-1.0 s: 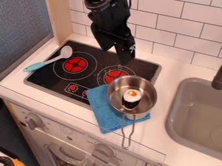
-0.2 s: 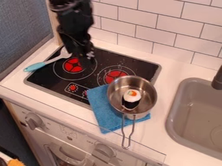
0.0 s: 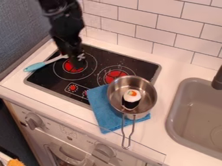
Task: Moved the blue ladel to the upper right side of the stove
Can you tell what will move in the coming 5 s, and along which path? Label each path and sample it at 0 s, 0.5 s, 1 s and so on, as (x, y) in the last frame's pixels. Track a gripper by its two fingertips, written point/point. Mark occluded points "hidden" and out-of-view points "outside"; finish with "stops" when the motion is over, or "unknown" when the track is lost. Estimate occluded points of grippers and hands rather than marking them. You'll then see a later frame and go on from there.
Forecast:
ladle with blue handle: (49, 60) (49, 60) (49, 60) (49, 60) (49, 61) (50, 58) (58, 45) (90, 34) (109, 42) (126, 49) (130, 54)
black robot gripper: (63, 54)/(78, 69) (47, 56)/(60, 69) (36, 59)/(48, 72) (32, 63)/(43, 75) (31, 67)/(37, 74) (34, 65)/(38, 70) (41, 52)/(45, 58) (72, 40)/(75, 44) (93, 43)/(93, 49) (110, 47)/(108, 53) (116, 51)/(111, 59)

